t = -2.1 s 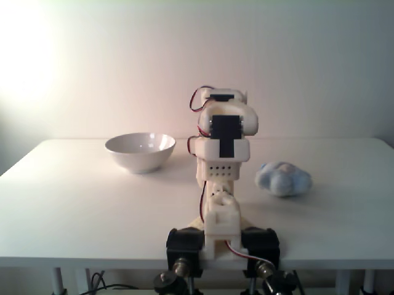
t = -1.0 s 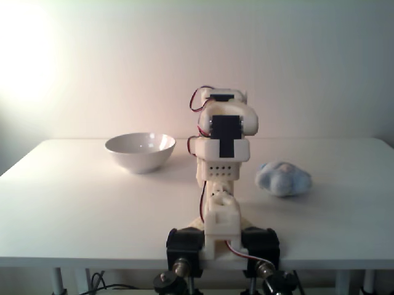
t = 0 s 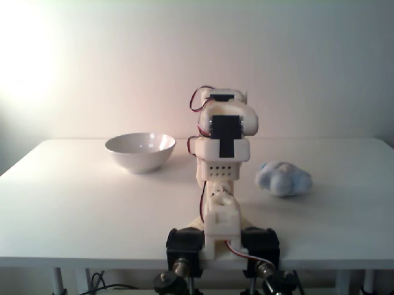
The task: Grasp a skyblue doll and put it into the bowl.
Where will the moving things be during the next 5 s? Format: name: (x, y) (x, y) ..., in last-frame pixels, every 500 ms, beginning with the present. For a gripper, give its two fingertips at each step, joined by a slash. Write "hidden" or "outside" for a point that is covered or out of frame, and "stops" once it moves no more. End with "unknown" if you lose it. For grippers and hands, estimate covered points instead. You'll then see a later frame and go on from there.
white robot gripper: (212, 198)/(219, 199) (213, 194)/(219, 196) (213, 186)/(220, 187) (210, 163)/(221, 164) (204, 141)/(222, 141) (197, 122)/(229, 126) (213, 118)/(263, 125) (235, 118)/(289, 122) (245, 123)/(297, 128) (252, 134)/(304, 142) (254, 146)/(306, 158)

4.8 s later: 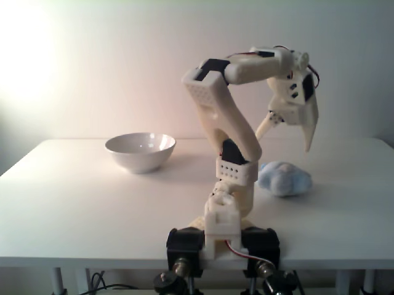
skyblue plush doll: (284, 179) (284, 179) (284, 179) (284, 179) (283, 179) (282, 180) (286, 180) (290, 180) (298, 169) (304, 151) (296, 117)
white robot gripper: (254, 143)/(307, 152) (255, 151)/(305, 168) (258, 160)/(307, 175) (262, 170)/(310, 183) (258, 172)/(307, 186) (255, 175)/(305, 187) (271, 178)/(304, 186) (286, 182)/(303, 185) (298, 171)/(310, 173) (306, 153)/(318, 153) (299, 118)/(310, 118)

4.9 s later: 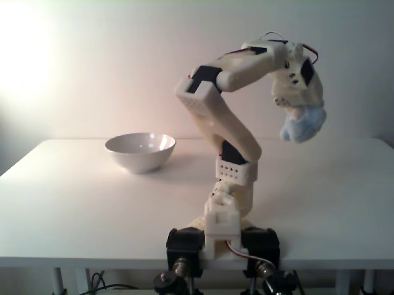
skyblue plush doll: (303, 124) (268, 90) (232, 63) (194, 61) (158, 75) (140, 99) (139, 107) (138, 114) (136, 115) (145, 146) (144, 149)
white robot gripper: (307, 125)/(318, 124) (267, 92)/(278, 91) (228, 64)/(239, 63) (188, 62)/(199, 61) (150, 76)/(162, 74) (132, 99)/(144, 96) (130, 107)/(143, 104) (127, 113)/(142, 111) (117, 114)/(143, 111) (108, 112)/(143, 111) (108, 112)/(143, 110)

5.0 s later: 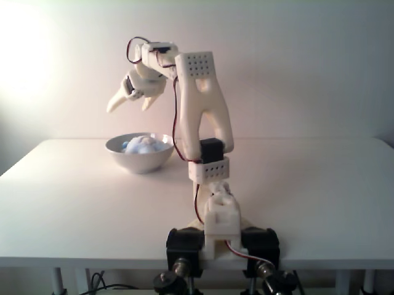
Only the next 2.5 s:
white robot gripper: (108, 112)/(143, 110) (121, 103)/(146, 101) (141, 86)/(155, 84) (168, 62)/(176, 60) (193, 47)/(201, 46) (208, 39)/(215, 39)

